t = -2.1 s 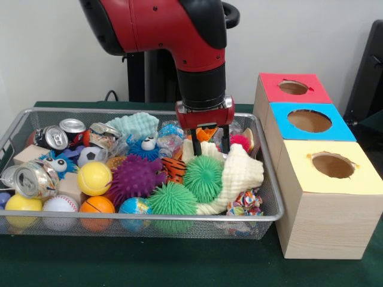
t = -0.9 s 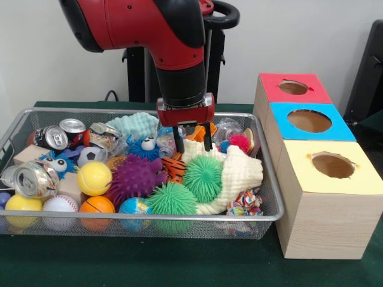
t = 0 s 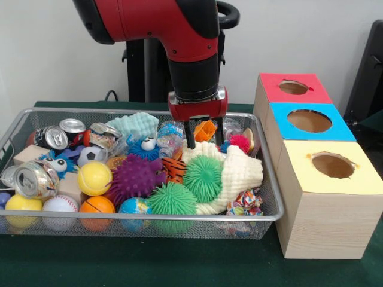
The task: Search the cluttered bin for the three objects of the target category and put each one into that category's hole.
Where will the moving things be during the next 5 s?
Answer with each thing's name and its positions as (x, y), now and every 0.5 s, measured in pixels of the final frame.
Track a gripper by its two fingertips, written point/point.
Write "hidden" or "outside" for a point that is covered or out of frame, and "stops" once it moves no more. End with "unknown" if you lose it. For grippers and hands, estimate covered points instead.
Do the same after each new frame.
gripper: (214, 144)/(193, 147) (221, 151)/(200, 154) (226, 161)/(205, 165) (226, 169)/(205, 173) (211, 171)/(190, 174) (197, 172)/(175, 174) (204, 174)/(182, 178) (226, 186)/(205, 190) (209, 181)/(189, 184) (205, 165)/(184, 168) (209, 162)/(189, 166)

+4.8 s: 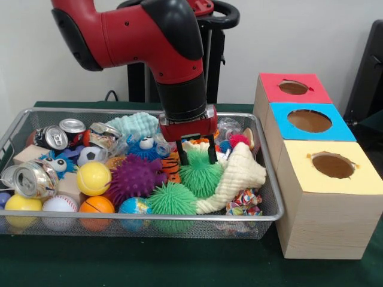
gripper: (208, 162)/(188, 166) (212, 160)/(191, 164) (216, 159)/(196, 163) (215, 164)/(194, 168) (225, 178)/(204, 182) (229, 194)/(206, 198) (218, 197)/(194, 200) (205, 199)/(181, 202) (205, 210)/(181, 214) (202, 217)/(179, 220) (209, 204)/(187, 208)

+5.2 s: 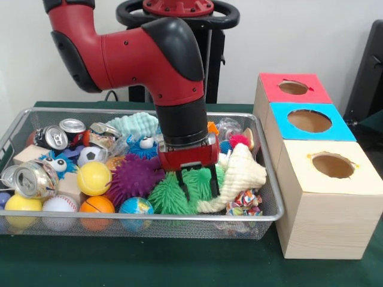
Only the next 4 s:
green spiky ball with eyes: (202, 178) (200, 173) (194, 168) (193, 169) (193, 170) (195, 173) (197, 175) stops
green spiky ball: (172, 199) (176, 192) (170, 190) (169, 189) (169, 189) (173, 195) (178, 205) stops
purple knobby ball: (135, 179) (134, 179) (129, 178) (128, 178) (128, 178) (127, 180) (125, 184) (126, 188) (132, 184)
orange tiger-striped toy: hidden (169, 163) (163, 163) (162, 164) (162, 165) (164, 167) (166, 170) stops
yellow tennis ball: (94, 178) (94, 178) (91, 178) (90, 178) (90, 178) (88, 179) (86, 179) (83, 181) (91, 178)
blue spiky toy with eyes: (144, 149) (144, 148) (141, 147) (141, 146) (140, 147) (139, 150) (138, 153) stops
gripper: (210, 199)/(188, 203) (211, 179)/(190, 183) (193, 171)/(173, 175) (189, 165)/(169, 169) (183, 162)/(163, 166) (177, 162)/(156, 166) (152, 177)/(131, 179) (152, 183)/(130, 185) (173, 181)/(151, 184)

